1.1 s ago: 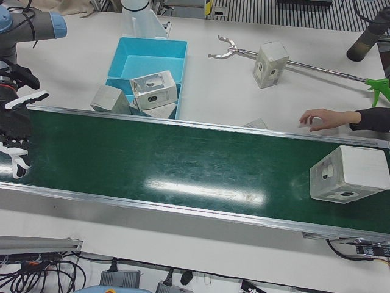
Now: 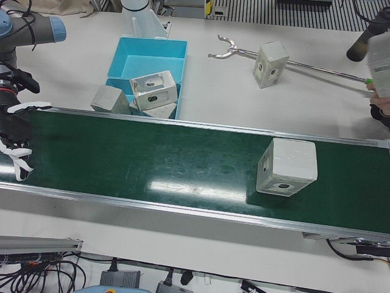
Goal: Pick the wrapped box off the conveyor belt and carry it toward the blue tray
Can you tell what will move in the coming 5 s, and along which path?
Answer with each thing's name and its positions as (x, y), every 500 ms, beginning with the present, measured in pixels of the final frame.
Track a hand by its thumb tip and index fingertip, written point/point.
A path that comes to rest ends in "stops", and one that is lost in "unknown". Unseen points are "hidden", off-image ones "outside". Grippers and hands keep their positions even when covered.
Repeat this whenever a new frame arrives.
wrapped white box: (286, 167) (259, 163) (232, 160) (204, 157) (177, 154) (151, 151) (126, 148) (101, 145) (75, 142) (59, 138) (44, 133)
five-fingered robot hand: (52, 106)/(32, 151) (52, 107)/(31, 153) (52, 108)/(30, 155) (51, 108)/(29, 155) (50, 109)/(29, 156) (50, 109)/(28, 156) (52, 108)/(30, 157) (54, 108)/(32, 158) (55, 109)/(33, 159) (49, 110)/(29, 151) (41, 111)/(25, 142)
human hand: (371, 100)/(367, 87) (325, 81)/(322, 61) (280, 62)/(277, 36) outside outside outside outside outside outside outside outside

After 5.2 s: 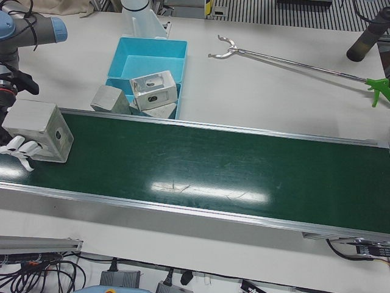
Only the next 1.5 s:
wrapped white box: (38, 131) (71, 103) (103, 75) (128, 83)
five-fingered robot hand: (38, 111)/(23, 138) (64, 84)/(55, 107) (91, 58)/(87, 75) (110, 48)/(113, 74)

